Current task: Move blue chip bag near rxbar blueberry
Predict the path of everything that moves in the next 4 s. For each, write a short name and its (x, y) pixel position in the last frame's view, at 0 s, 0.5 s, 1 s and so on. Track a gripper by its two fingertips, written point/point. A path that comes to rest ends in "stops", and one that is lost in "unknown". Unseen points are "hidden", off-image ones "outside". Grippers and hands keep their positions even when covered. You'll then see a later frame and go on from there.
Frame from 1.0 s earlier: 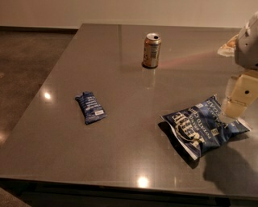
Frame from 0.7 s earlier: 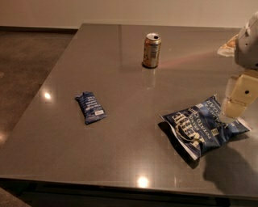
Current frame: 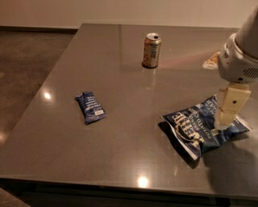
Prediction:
blue chip bag: (204, 127) (204, 127) (204, 127) (204, 127) (196, 123) (186, 117) (175, 111) (151, 106) (126, 101)
robot gripper: (220, 127)/(205, 66) (218, 132)/(199, 75) (215, 136)/(196, 85) (212, 138)/(195, 96) (202, 130)/(190, 98) (189, 119)/(181, 97) (175, 107)/(173, 95) (152, 103)/(150, 91) (129, 99)/(127, 87)

